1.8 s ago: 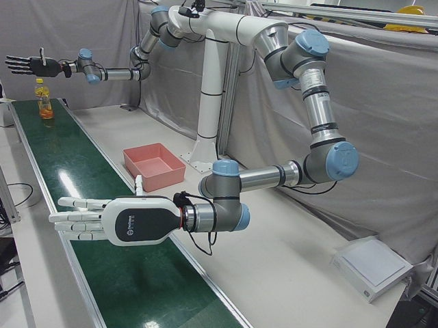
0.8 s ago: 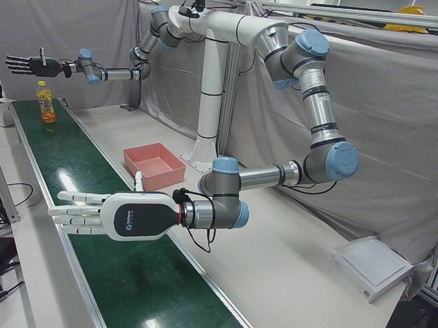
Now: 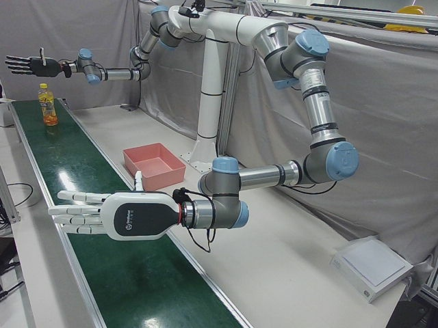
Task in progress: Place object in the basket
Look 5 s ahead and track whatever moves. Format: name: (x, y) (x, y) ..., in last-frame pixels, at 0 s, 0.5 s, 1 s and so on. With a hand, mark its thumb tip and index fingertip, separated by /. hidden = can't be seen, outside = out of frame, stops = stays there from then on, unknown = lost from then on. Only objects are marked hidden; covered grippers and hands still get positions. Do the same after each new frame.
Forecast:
yellow-capped drink bottle: (48, 106) (49, 108) (50, 109) (52, 111) (53, 114) (55, 116) (56, 118) (58, 120) (59, 122) (60, 125) (62, 128)
right five-fingered robot hand: (139, 172)/(58, 195) (139, 169)/(58, 191) (138, 167)/(59, 187) (137, 166)/(58, 187) (136, 167)/(58, 188) (135, 167)/(57, 189) (133, 167)/(55, 188) (132, 166)/(54, 187) (127, 166)/(50, 188) (122, 167)/(47, 189) (122, 167)/(46, 189)

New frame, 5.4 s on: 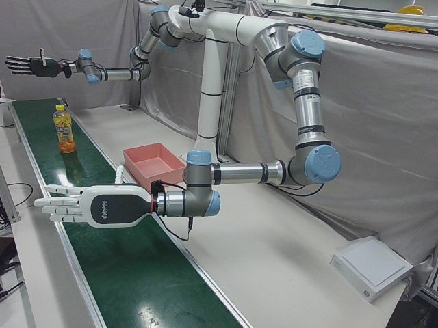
yellow-capped drink bottle: (64, 130) (66, 132) (67, 135) (69, 138) (71, 141) (73, 144) (75, 148) (77, 150) (79, 153) (81, 156) (81, 152)
right five-fingered robot hand: (121, 167)/(46, 189) (120, 165)/(45, 186) (119, 164)/(43, 184) (116, 159)/(42, 177) (112, 154)/(40, 169) (106, 149)/(37, 161) (100, 143)/(33, 154) (99, 140)/(34, 150) (100, 139)/(37, 148) (101, 138)/(40, 146) (99, 136)/(49, 142)

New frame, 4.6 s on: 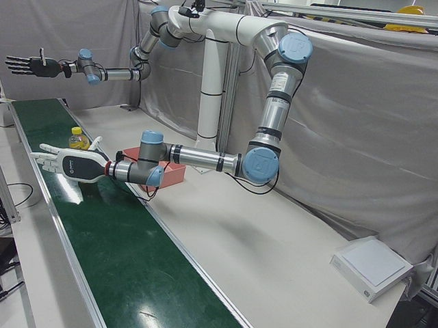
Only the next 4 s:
yellow-capped drink bottle: (81, 156) (81, 151) (81, 147) (82, 141) (96, 131) (111, 125) (130, 124) (153, 130) (163, 155)
right five-fingered robot hand: (101, 137)/(40, 146) (98, 136)/(50, 142) (96, 134)/(60, 137) (95, 132)/(71, 132) (107, 123)/(86, 123) (122, 119)/(103, 118) (140, 120)/(123, 118) (161, 123)/(143, 122) (170, 122)/(131, 118)

